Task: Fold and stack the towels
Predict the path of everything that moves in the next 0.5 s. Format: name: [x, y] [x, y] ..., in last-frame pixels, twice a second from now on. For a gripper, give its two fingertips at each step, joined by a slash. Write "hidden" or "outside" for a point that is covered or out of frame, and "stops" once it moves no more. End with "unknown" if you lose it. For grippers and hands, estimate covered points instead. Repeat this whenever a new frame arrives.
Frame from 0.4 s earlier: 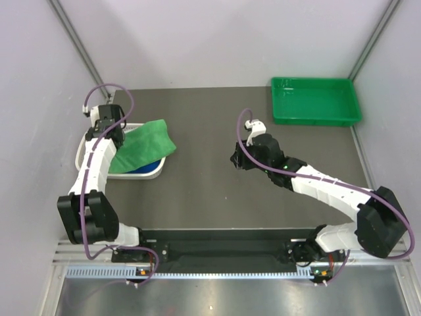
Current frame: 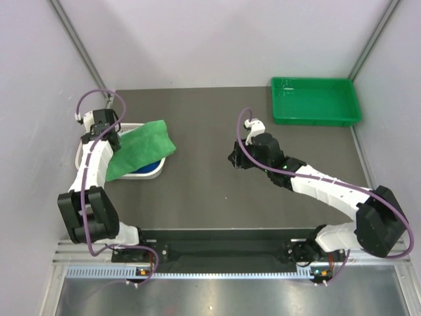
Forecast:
robot's left gripper: [98, 158]/[108, 151] [108, 153]/[125, 141]

